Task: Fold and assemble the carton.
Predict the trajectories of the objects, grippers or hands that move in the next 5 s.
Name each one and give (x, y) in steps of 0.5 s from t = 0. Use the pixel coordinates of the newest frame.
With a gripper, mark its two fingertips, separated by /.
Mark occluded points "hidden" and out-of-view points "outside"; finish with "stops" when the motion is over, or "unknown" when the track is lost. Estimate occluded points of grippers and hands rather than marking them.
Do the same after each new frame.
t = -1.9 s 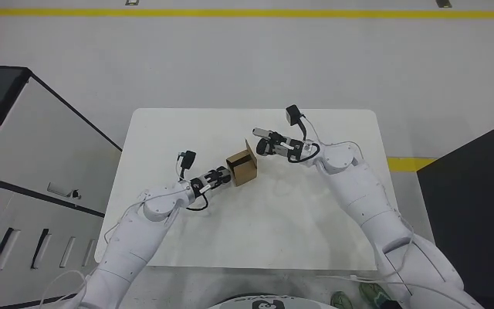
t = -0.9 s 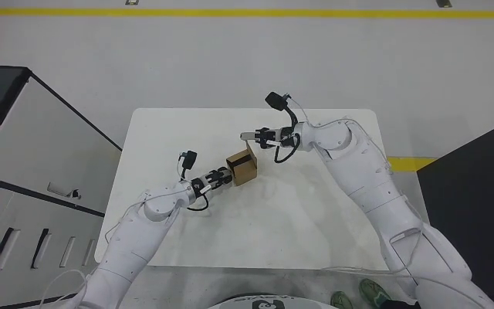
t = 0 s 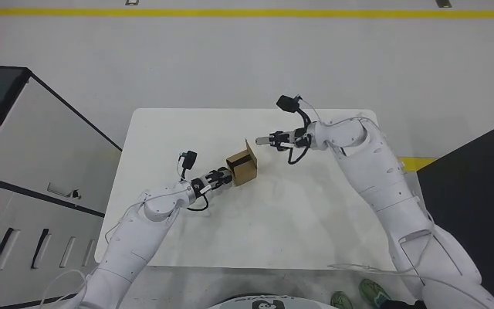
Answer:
robot's right gripper: (255, 143)/(280, 144) (249, 148)/(262, 145) (247, 148)/(253, 146) (248, 149)/(249, 149) (243, 154)/(244, 153) (240, 157)/(240, 157) (240, 158)/(240, 158) (237, 160)/(243, 153) (241, 158)/(242, 157) (237, 158)/(249, 144) (245, 153)/(248, 148)

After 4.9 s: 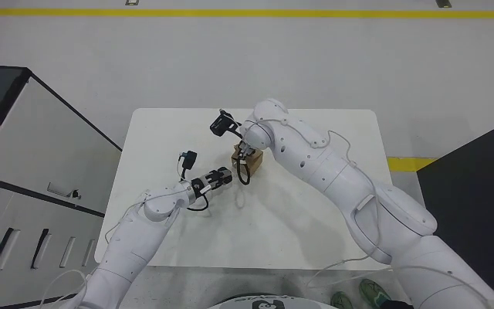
robot's right gripper: (244, 153)/(248, 148) (243, 155)/(247, 151) (241, 159)/(245, 155) (241, 160)/(244, 155) (241, 161)/(244, 157) (234, 163)/(245, 152) (233, 161)/(243, 154) (236, 159)/(247, 150) (237, 162)/(246, 150) stops

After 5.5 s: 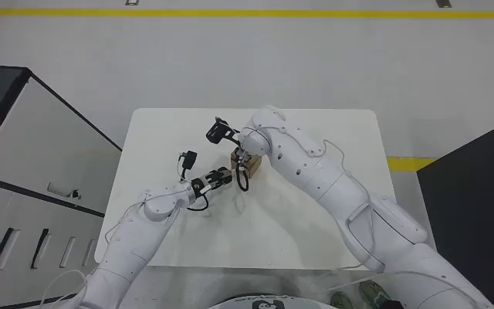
robot's right gripper: (242, 157)/(243, 156) (240, 162)/(243, 157) (237, 162)/(243, 156) (240, 158)/(240, 158) (241, 162)/(242, 162) (241, 162)/(242, 162) (241, 162)/(242, 162) (230, 149)/(252, 139) (229, 139)/(255, 137) (283, 140)/(289, 142) (304, 140)/(301, 146)

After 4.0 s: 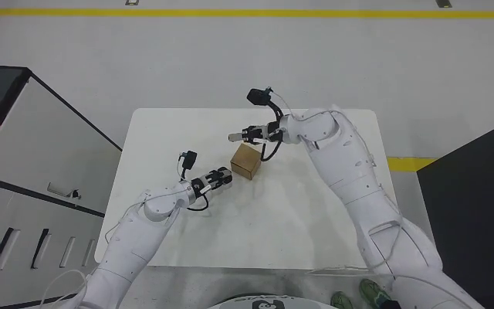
robot's left gripper: (231, 172)/(231, 172) (231, 172)/(231, 172) (228, 175)/(235, 168) (222, 175)/(244, 176) (224, 160)/(251, 179) (221, 158)/(253, 180) (220, 157)/(253, 180) (224, 159)/(258, 180) (224, 157)/(260, 175) (232, 160)/(255, 170) (231, 154)/(251, 163)
robot's right gripper: (229, 139)/(255, 137) (283, 140)/(289, 142) (304, 140)/(301, 146) stops

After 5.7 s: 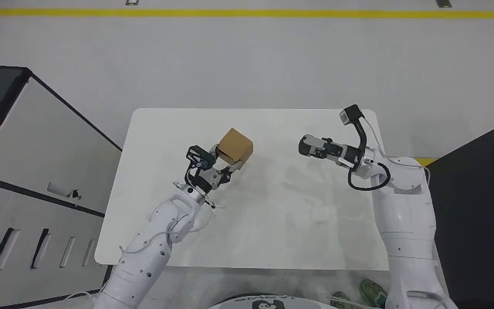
brown cardboard carton: (235, 148) (215, 153) (203, 153) (191, 153) (191, 153) (185, 148) (193, 144) (207, 145) (209, 138) (200, 131) (196, 124)
robot's left gripper: (221, 146)/(240, 159) (201, 147)/(216, 166) (188, 144)/(204, 166) (172, 144)/(191, 174) (172, 143)/(191, 174) (163, 133)/(186, 172) (169, 127)/(193, 170) (190, 126)/(210, 173) (190, 124)/(210, 171) (175, 110)/(194, 153) (170, 101)/(190, 146)

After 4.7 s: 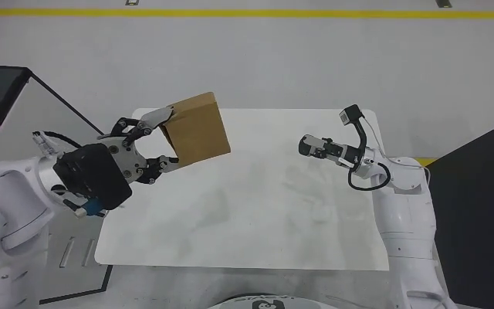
brown cardboard carton: (195, 130) (197, 120) (198, 111) (195, 111) (194, 134) (193, 143) (188, 149) (183, 156) (188, 158) (202, 144) (209, 128)
robot's left gripper: (175, 111)/(193, 155) (175, 94)/(192, 136) (183, 94)/(195, 129) (180, 112)/(185, 128) (171, 123)/(187, 161) (177, 128)/(193, 168) (176, 138)/(195, 185) (157, 135)/(177, 192) (163, 135)/(178, 190) (178, 131)/(194, 182) (185, 118)/(205, 160)

